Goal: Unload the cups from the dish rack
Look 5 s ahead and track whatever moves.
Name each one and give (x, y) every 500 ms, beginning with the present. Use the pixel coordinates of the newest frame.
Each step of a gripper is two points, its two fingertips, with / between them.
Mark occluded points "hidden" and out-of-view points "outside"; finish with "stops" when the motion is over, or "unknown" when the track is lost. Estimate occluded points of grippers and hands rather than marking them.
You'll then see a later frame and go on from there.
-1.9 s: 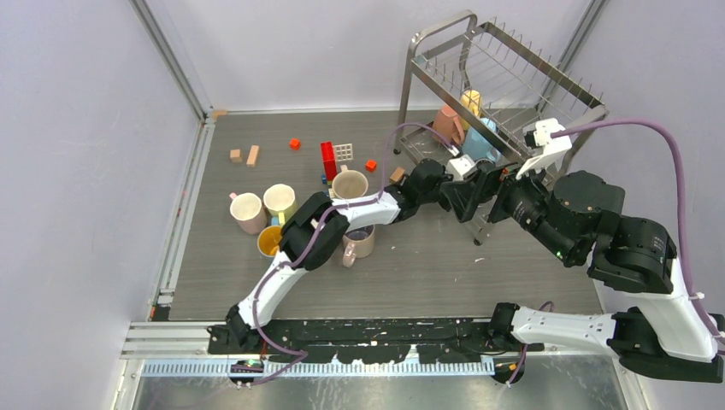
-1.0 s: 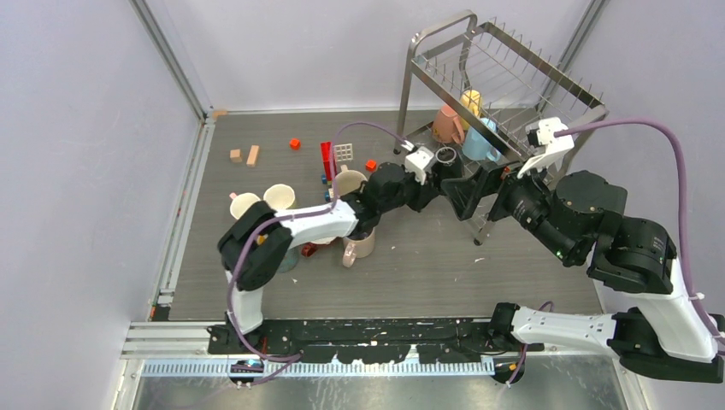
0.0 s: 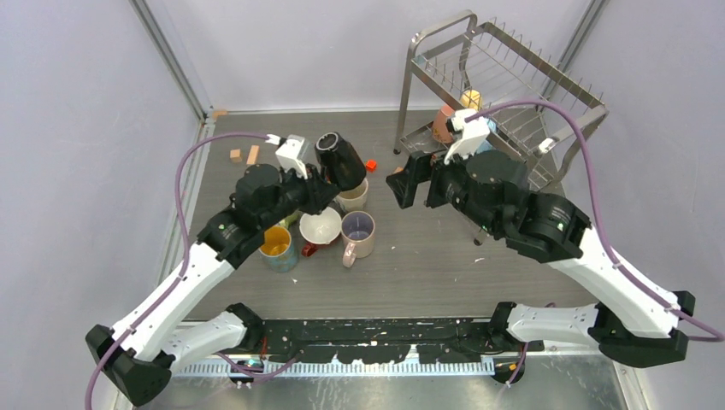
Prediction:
black mug with cream interior: (340, 161) (326, 142) (328, 115) (330, 105) (332, 104) (334, 106) (337, 113) (343, 124) (373, 154) (380, 181) (381, 187)
robot's left gripper: (334, 186)/(338, 188) (322, 172)/(326, 172) (332, 143)/(333, 141) (336, 135)/(335, 133) (337, 134)/(335, 132) (339, 133)/(337, 131) (341, 136)/(332, 127) (326, 160)/(332, 154) (312, 177)/(329, 175) (311, 181)/(330, 181) (312, 182)/(331, 182)
robot's right gripper: (390, 176)/(428, 167) (375, 165)/(409, 159) (367, 153)/(398, 149) (367, 130)/(387, 132) (354, 111)/(366, 116) (344, 109)/(348, 111) (346, 115)/(347, 116) (360, 128)/(362, 129) (393, 155)/(396, 156) (396, 181)/(399, 180) (406, 180)/(409, 180)

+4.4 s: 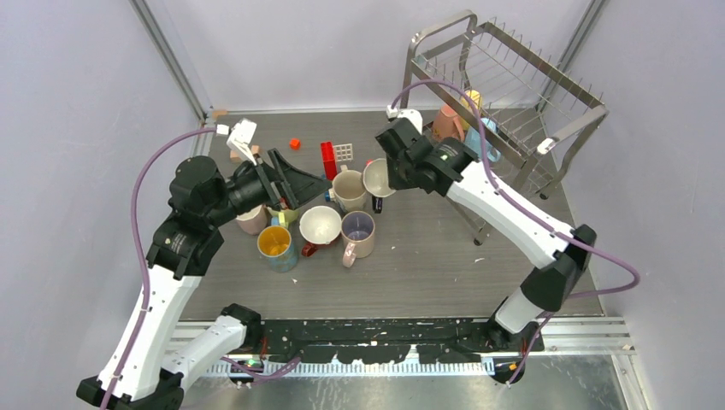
black mug with cream interior: (379, 180) (381, 186) (382, 192) stops
robot's left gripper: (311, 181)/(330, 180) (311, 182)/(331, 182) (314, 182)/(333, 182) (316, 185)/(335, 183) (318, 186)/(336, 184) (320, 189)/(338, 186) (322, 190)/(339, 187) (324, 191)/(341, 187) (356, 202)/(380, 201) (405, 174)/(435, 180) (437, 151)/(468, 159)
robot's right gripper: (396, 179)/(400, 178) (406, 179)/(409, 179) (402, 190)/(405, 190) (398, 199)/(401, 199) (397, 203)/(400, 203) (395, 202)/(400, 203) (389, 196)/(404, 198) (394, 172)/(423, 177) (408, 144)/(447, 151) (443, 131)/(483, 140) (480, 135)/(520, 144)

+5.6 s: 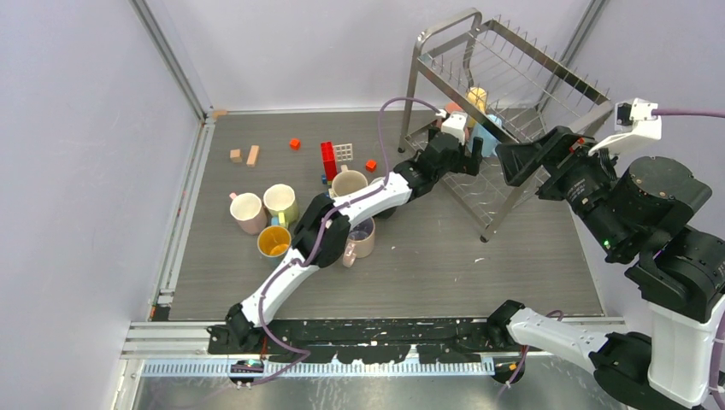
robot's left gripper: (452, 150)/(482, 158) (458, 175)/(480, 182) (464, 192)/(480, 199) (465, 194)/(483, 204) (467, 197)/(486, 208) (467, 198)/(486, 211) (467, 199)/(486, 213) (467, 199)/(486, 213) (465, 198)/(484, 212) (456, 200)/(475, 215) (451, 206)/(470, 223)
robot's right gripper: (496, 144)/(537, 151) (491, 147)/(532, 154) (487, 152)/(528, 159) (485, 153)/(526, 161) (486, 149)/(530, 158) (514, 136)/(562, 152) (535, 118)/(580, 142) (532, 114)/(566, 142) (522, 112)/(548, 141) (505, 115)/(526, 142) (492, 120)/(509, 147)

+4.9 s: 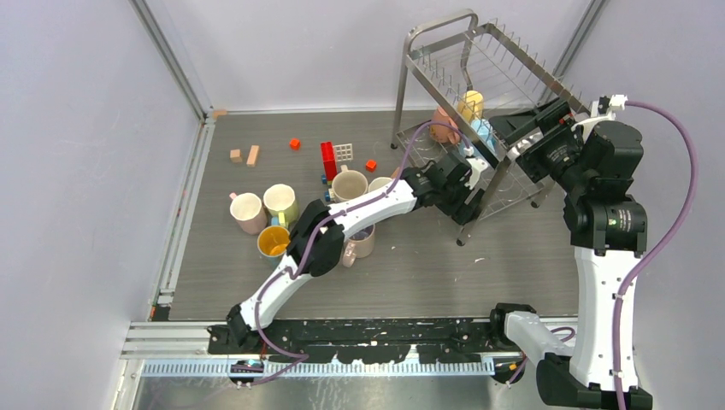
light blue mug: (478, 140) (475, 145) (469, 153) (469, 161) stops
metal dish rack: (491, 125) (485, 128) (474, 138) (475, 148) (480, 152) stops
yellow mug: (470, 109) (468, 112) (463, 121) (460, 129) stops
salmon pink mug: (445, 125) (442, 127) (436, 134) (432, 142) stops
robot's left gripper: (451, 206)/(470, 222) (445, 210)/(463, 227) (433, 220)/(452, 237) (436, 232)/(456, 250) (440, 235)/(462, 252) (442, 232)/(464, 246) (447, 212)/(472, 224) (457, 192)/(482, 202) (487, 182)/(509, 191) (499, 178)/(520, 186) (493, 173)/(517, 179)
robot's right gripper: (493, 120)/(509, 147) (476, 128)/(495, 153) (452, 148)/(476, 170) (460, 163)/(485, 186) (473, 165)/(501, 189) (483, 188)/(514, 201) (516, 176)/(546, 187) (524, 168)/(553, 176) (515, 168)/(544, 175) (502, 169)/(532, 175) (495, 166)/(526, 173)

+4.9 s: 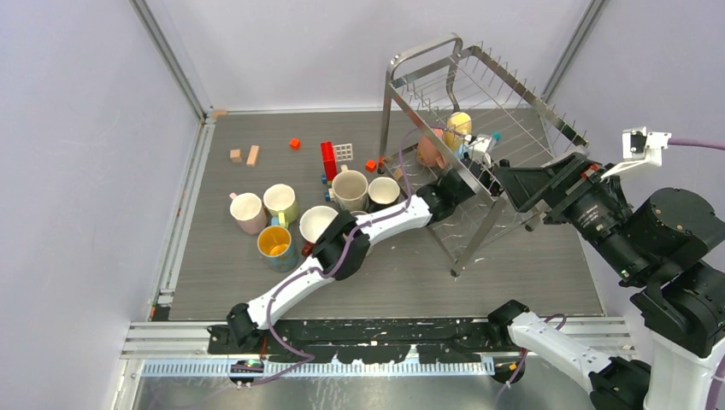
light blue mug: (469, 160) (466, 156) (464, 155) (463, 154) (462, 153) (462, 153) (462, 153) (460, 157) (453, 169) (448, 179) (448, 178)
robot's left gripper: (495, 172)/(519, 179) (471, 180)/(497, 186) (459, 183)/(484, 191) (451, 175)/(475, 181) (447, 165)/(469, 171) (448, 166)/(463, 170) (449, 167)/(461, 170) (452, 174)/(457, 175) (442, 189)/(447, 191) (435, 192)/(443, 196) (433, 190)/(443, 195)
robot's right gripper: (495, 166)/(526, 173) (491, 166)/(522, 173) (487, 167)/(518, 173) (486, 168)/(517, 173) (485, 167)/(516, 173) (484, 166)/(516, 172) (480, 165)/(512, 170) stops

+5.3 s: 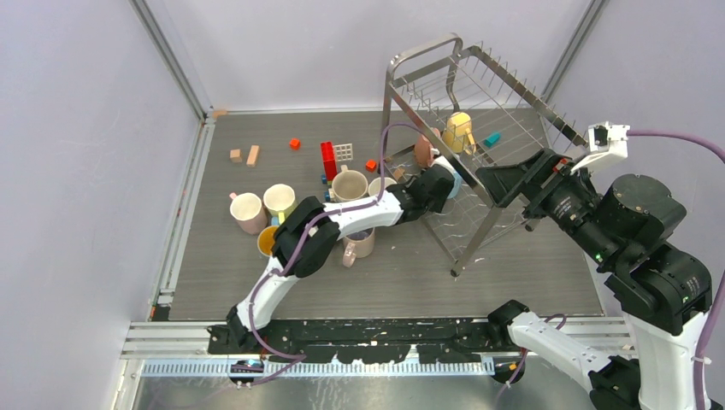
light blue mug: (447, 178) (446, 180) (439, 179) (424, 179) (379, 174) (330, 167) (315, 155) (315, 154) (321, 156) (328, 157) (342, 164)
robot's left gripper: (431, 194)/(440, 198) (434, 197)/(439, 199) (427, 204)/(431, 206) (411, 199)/(415, 201) (359, 199)/(364, 200) (331, 195)/(334, 195) (328, 181)/(328, 179) (328, 182)/(327, 181) (340, 183)/(339, 182) (342, 184)/(339, 181) (339, 205)/(341, 197)
robot's right gripper: (477, 168)/(509, 173) (476, 167)/(509, 173) (475, 163)/(507, 169) (460, 160)/(491, 164) (420, 160)/(451, 165) (350, 180)/(386, 176) (330, 164)/(365, 165) (319, 156)/(340, 159) (321, 156)/(333, 159) (325, 155)/(328, 155) (347, 160)/(350, 160)

